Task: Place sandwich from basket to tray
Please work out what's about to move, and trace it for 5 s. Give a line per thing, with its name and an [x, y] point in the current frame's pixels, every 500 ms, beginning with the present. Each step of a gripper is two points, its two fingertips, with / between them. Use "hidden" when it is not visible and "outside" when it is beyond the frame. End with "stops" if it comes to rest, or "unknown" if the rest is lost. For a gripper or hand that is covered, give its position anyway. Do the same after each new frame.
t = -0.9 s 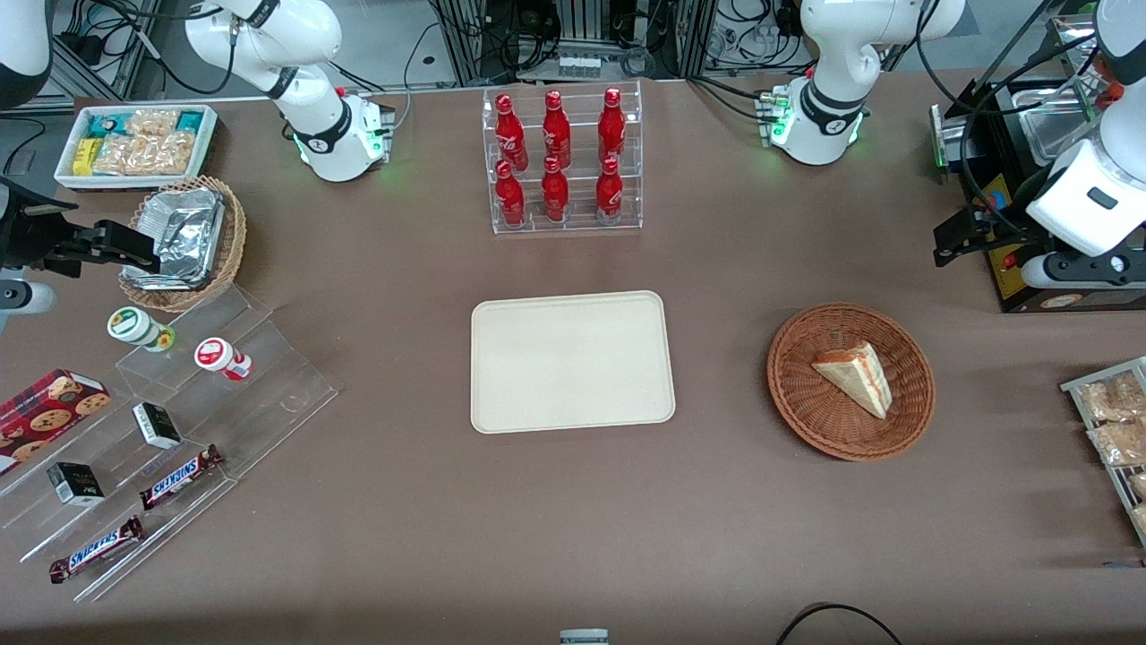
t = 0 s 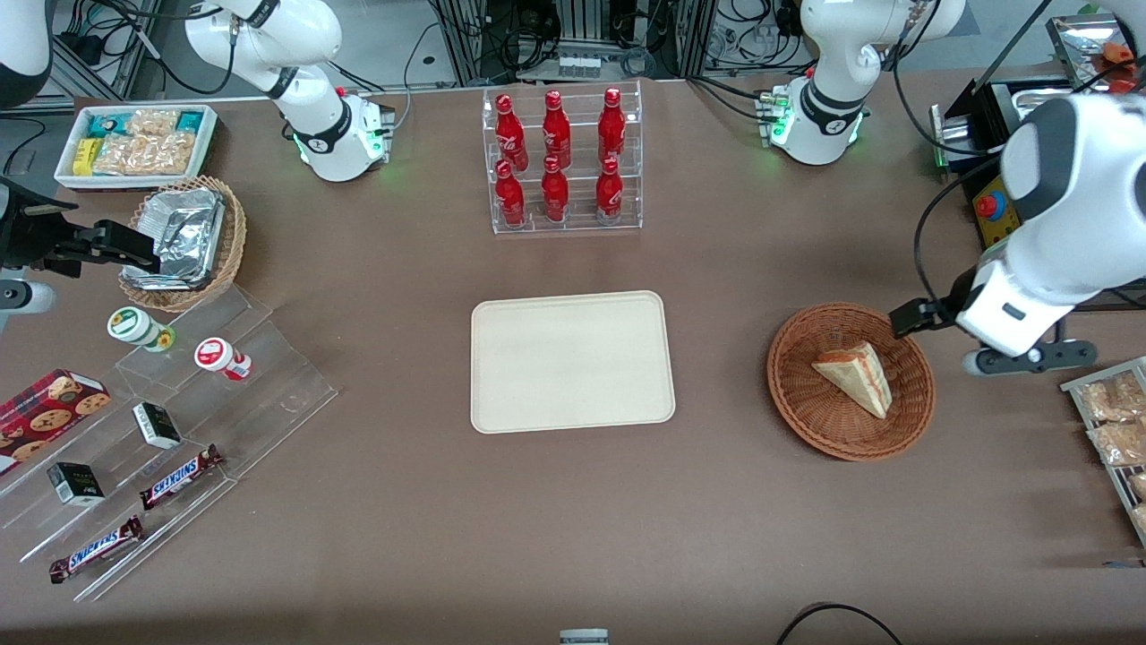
triangular sandwich: [858, 376] [858, 376] [858, 376] [858, 377] [858, 377] [858, 380] [864, 372] [775, 360] [705, 356] [634, 352] [573, 348]
gripper: [899, 333]/[962, 326] [863, 353]/[914, 338] [853, 359]/[893, 331] [851, 371]/[886, 341] [843, 377]/[875, 348] [851, 371]/[863, 360] [867, 357]/[874, 352] [760, 336]/[769, 333] [651, 337]/[660, 335] [586, 335]/[594, 335] [569, 325]/[577, 325]

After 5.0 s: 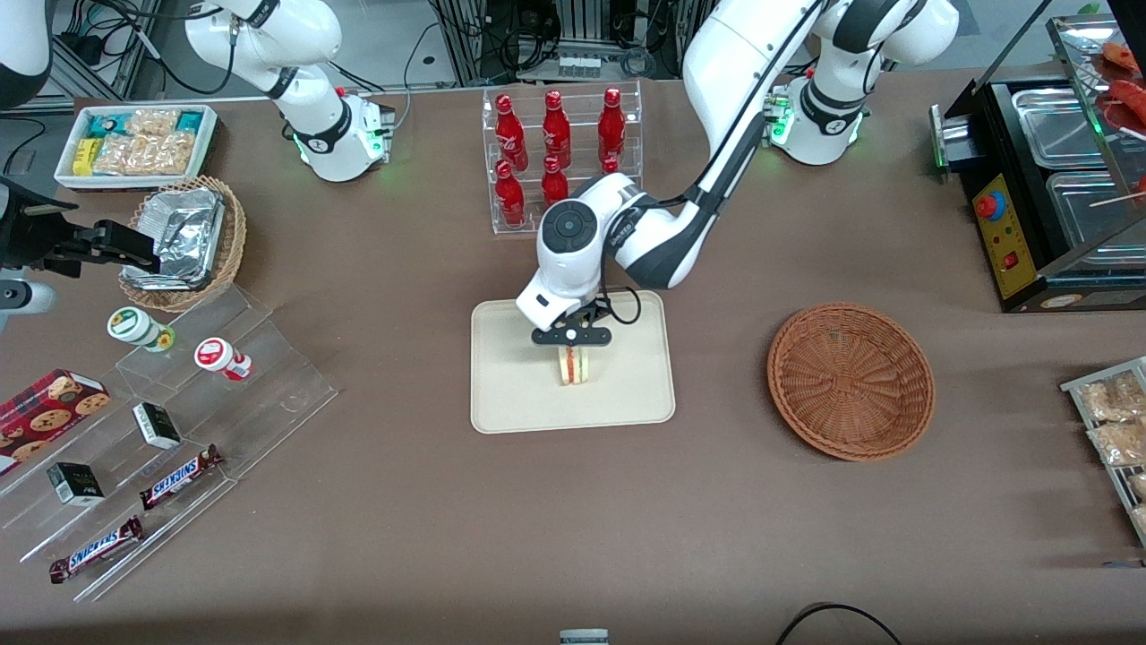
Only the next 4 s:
gripper: [569, 325]/[577, 325] [559, 324]/[585, 324] [566, 325]/[616, 318] [683, 318]/[740, 298] [843, 296]/[906, 280] [910, 293]/[974, 277] [929, 275]/[995, 260] [928, 280]/[994, 264] [920, 283]/[988, 272]

